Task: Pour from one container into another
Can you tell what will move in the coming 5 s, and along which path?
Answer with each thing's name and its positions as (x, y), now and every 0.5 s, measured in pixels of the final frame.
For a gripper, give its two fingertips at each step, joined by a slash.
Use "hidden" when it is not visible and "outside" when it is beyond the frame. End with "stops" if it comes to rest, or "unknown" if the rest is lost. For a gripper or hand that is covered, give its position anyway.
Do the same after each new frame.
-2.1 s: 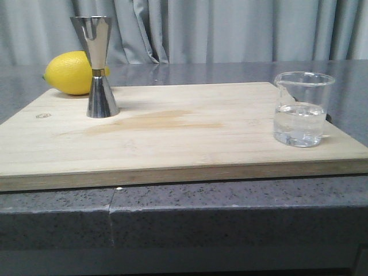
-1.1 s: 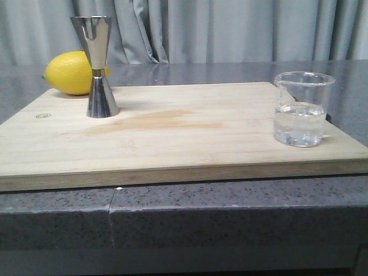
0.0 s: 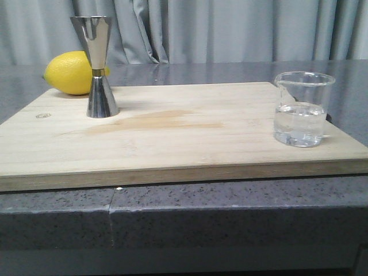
steel double-cone jigger: (97, 66) (97, 66) (97, 66) (97, 66) (97, 66) (97, 66) (97, 66) (97, 66) (97, 66) (102, 55) (106, 40)
robot's left gripper: outside outside outside outside (16, 50)/(39, 57) (34, 52)/(76, 57) (63, 67)/(104, 70) (93, 68)/(132, 71) (100, 73)/(125, 76) (108, 73)/(117, 74) (114, 50)/(123, 50)

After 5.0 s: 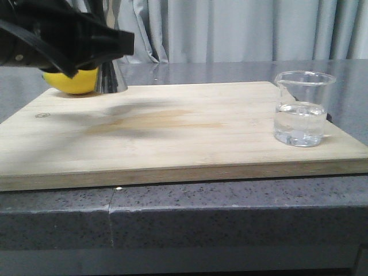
steel double-cone jigger: (106, 40) (103, 7) (103, 7) (103, 7) (103, 7) (103, 7) (103, 7) (103, 7) (104, 9) (111, 16) (137, 22)
small clear glass beaker: (302, 109) (302, 109) (302, 109) (302, 109) (302, 109) (302, 109) (302, 109) (305, 107) (290, 87) (252, 24) hidden
robot's left gripper: (114, 50)/(123, 50) (107, 5)/(117, 4) (107, 5)/(117, 4) (107, 5)/(117, 4) (107, 5)/(117, 4) (107, 5)/(117, 4) (107, 5)/(117, 4) (107, 5)/(117, 4) (107, 6)/(117, 5) (111, 18)/(121, 17) (147, 25)/(157, 24)
robot's right gripper: outside (349, 69)/outside (307, 107)/(348, 99) (279, 109)/(320, 98) (276, 109)/(317, 96) (276, 104)/(317, 92) (270, 113)/(310, 100) (274, 111)/(304, 102) (268, 101)/(298, 92) (228, 4)/outside outside

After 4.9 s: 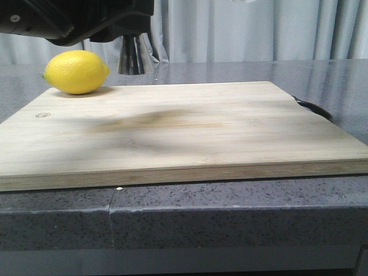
steel double-cone jigger: (132, 20) (159, 33) (166, 40) (171, 45) (173, 48) (174, 50) (174, 49) (175, 46) stops
robot's left gripper: (140, 20)/(150, 19) (170, 34)/(181, 33) (181, 44)/(193, 43) (183, 54)/(194, 54) (183, 47)/(195, 47) (184, 53)/(196, 53) (184, 53)/(196, 52) (184, 49)/(196, 48) stops

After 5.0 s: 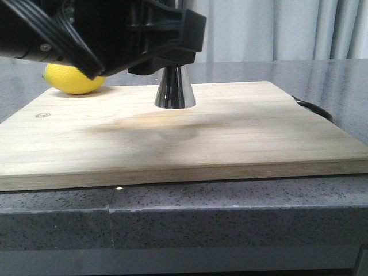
small clear glass beaker: hidden hidden hidden hidden hidden hidden hidden hidden (250, 1) (245, 22) (237, 56)
robot's right gripper: outside outside outside outside outside outside outside outside outside (230, 38)/(251, 29) (212, 73)/(232, 66)

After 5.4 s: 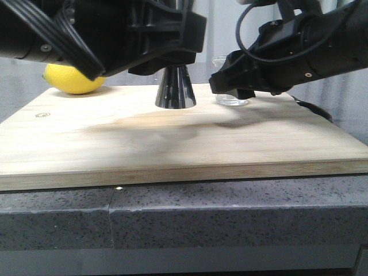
steel double-cone jigger: (175, 46) (175, 46) (175, 46) (175, 46) (170, 45) (149, 43) (117, 43) (98, 48) (98, 61) (100, 68) (96, 69)
small clear glass beaker: (232, 81) (254, 88) (265, 92) (270, 94) stops
robot's left gripper: (185, 49)/(196, 48) (185, 49)/(196, 48) (185, 49)/(196, 48) (185, 49)/(196, 48) (185, 49)/(196, 48) (156, 45)/(166, 45) (123, 39)/(132, 39) (104, 55)/(114, 55) (105, 67)/(115, 67) (107, 74)/(117, 74) (103, 76)/(113, 77)
robot's right gripper: (214, 84)/(235, 77) (239, 89)/(262, 81) (245, 98)/(268, 90) (243, 102)/(274, 91) (249, 53)/(294, 46) outside outside stops

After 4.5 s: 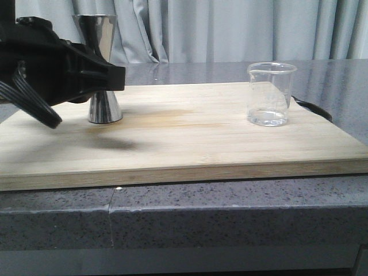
robot's left gripper: (107, 74)/(117, 74) (103, 76)/(113, 77) (103, 76)/(113, 77) (103, 77)/(113, 78) (102, 79)/(115, 79) (98, 85)/(121, 87) (94, 85)/(125, 88) (80, 67)/(111, 67) outside outside outside

